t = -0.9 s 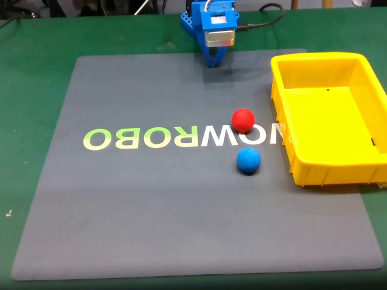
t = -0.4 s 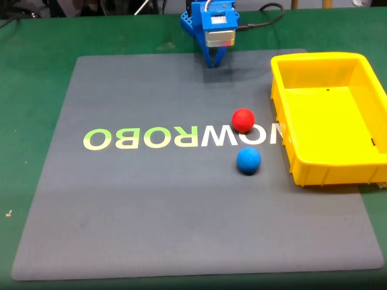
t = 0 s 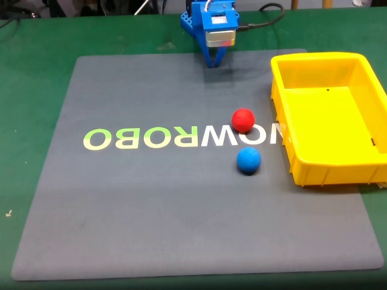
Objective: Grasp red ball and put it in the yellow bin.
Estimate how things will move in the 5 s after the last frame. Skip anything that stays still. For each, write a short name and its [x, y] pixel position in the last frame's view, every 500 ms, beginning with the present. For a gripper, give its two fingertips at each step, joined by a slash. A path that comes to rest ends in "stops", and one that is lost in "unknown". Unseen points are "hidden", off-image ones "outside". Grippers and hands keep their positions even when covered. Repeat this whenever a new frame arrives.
red ball: [243, 120] [243, 120] [243, 120] [243, 120] [243, 120] [243, 120] [241, 121] [240, 112] [266, 65] [317, 20] [336, 27]
blue robot gripper: [210, 66]/[216, 66] [203, 68]/[241, 63] [204, 72]/[245, 66] [211, 93]/[253, 87] [218, 113]/[260, 106] [224, 127]/[264, 120] [228, 132]/[258, 128] [231, 125]/[250, 123] [258, 80]/[279, 76] [311, 35]/[331, 30] [331, 42]/[350, 35]

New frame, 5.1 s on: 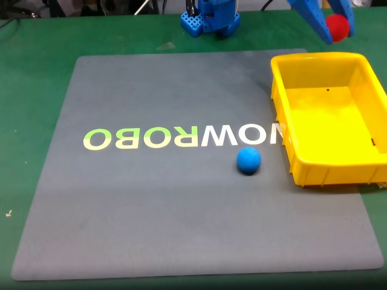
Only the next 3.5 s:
red ball: [336, 28] [344, 89] stops
blue robot gripper: [330, 43]/[351, 36] [325, 45]/[367, 19] [281, 22]/[317, 8] [251, 40]/[275, 32] [221, 59]/[232, 56] [209, 66]/[215, 65] stops

